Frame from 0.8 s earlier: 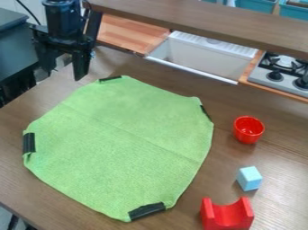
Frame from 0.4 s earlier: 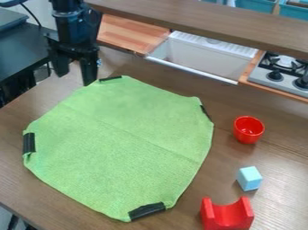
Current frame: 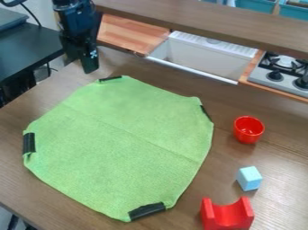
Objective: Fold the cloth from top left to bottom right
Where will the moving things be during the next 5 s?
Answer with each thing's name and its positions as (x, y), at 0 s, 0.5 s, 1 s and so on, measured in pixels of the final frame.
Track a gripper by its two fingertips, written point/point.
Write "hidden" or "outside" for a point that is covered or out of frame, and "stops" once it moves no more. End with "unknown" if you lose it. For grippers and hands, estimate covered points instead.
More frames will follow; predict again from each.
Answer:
green cloth with taped corners: (120, 144) (120, 144) (120, 144) (120, 144) (120, 144) (120, 144) (120, 143) (120, 140) (120, 142) (122, 152) (122, 159)
black robot gripper: (74, 60)/(91, 72) (85, 62)/(96, 75) (100, 66)/(106, 80) (107, 65)/(113, 79) (108, 70)/(114, 84) (109, 75)/(114, 86) (111, 79)/(114, 85) (107, 72)/(109, 75) (107, 79)/(110, 82) (117, 118)/(119, 122) (121, 158)/(122, 162)

